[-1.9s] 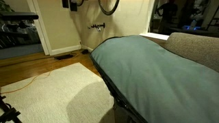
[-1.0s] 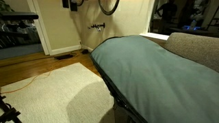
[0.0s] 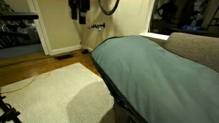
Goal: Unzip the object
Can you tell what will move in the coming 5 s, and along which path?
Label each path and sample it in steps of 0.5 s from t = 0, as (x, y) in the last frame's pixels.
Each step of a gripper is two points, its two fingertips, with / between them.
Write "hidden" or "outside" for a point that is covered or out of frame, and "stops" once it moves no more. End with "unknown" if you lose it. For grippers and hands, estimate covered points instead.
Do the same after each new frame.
gripper: (83, 24)/(76, 20) (89, 34)/(82, 29) (93, 45)/(88, 39) (96, 58)/(91, 48) (97, 69)/(93, 58) (97, 73)/(94, 61) (95, 74)/(92, 62) (98, 83)/(95, 71) (105, 94)/(101, 79) (105, 101)/(100, 84) (103, 108)/(97, 89)

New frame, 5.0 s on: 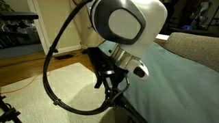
gripper: (103, 108)/(97, 89) (102, 108)/(96, 90) (105, 111)/(98, 93) (105, 114)/(99, 95) (105, 114)/(98, 96) (106, 113)/(100, 95) (110, 112)/(103, 95) (115, 115)/(108, 98) (117, 118)/(110, 101) (116, 115)/(111, 103) (113, 111)/(112, 107)

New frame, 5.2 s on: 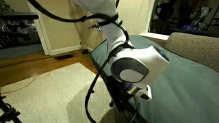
black zipper pull: (113, 105) (111, 102) (109, 99) (107, 95) (104, 91) (101, 85) (98, 80) (96, 77) (94, 74) (92, 71) (91, 68)
gripper: (112, 107)/(111, 106) (111, 105)/(111, 104) (109, 101)/(109, 100) (107, 97)/(106, 96) (104, 92)/(103, 91) (100, 87)/(100, 86) (98, 81)/(97, 81) (95, 78)/(95, 78) (94, 75)/(93, 75) (92, 72)/(91, 72) (91, 69)/(90, 69)

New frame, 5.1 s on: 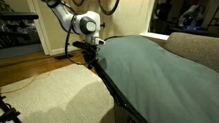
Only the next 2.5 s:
gripper: (91, 69)/(90, 69) (89, 67)/(89, 66) (89, 66)/(89, 66) (88, 66)/(88, 65) (88, 65)/(88, 65) (86, 64)/(84, 63)

